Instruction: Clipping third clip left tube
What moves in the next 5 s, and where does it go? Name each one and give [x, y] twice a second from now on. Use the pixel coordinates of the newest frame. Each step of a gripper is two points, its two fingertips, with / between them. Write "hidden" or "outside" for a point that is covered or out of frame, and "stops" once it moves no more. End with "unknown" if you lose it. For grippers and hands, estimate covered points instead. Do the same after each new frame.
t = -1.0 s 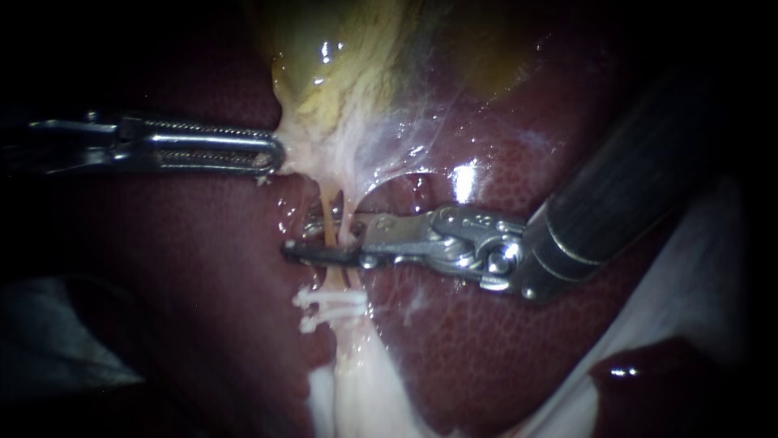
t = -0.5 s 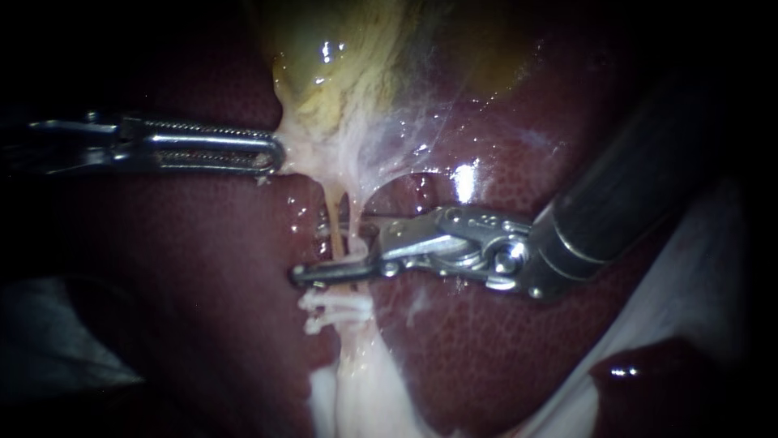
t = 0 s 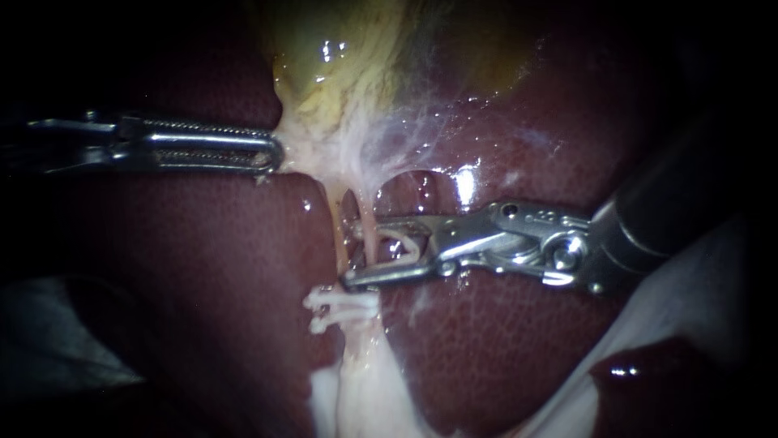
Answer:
white surgical clip: [385, 251] [404, 260] [417, 267] [395, 253] [373, 245] [352, 246] [327, 249] [324, 247] [327, 241] [330, 233] [325, 231]
right gripper: [354, 229]/[345, 281] [367, 237]/[363, 293] [377, 243]/[376, 301] [360, 231]/[357, 286] [340, 224]/[338, 277] [316, 226]/[315, 277] [286, 230]/[287, 280] [280, 225]/[284, 277] [280, 219]/[288, 273] [285, 218]/[290, 259] [280, 229]/[283, 246]

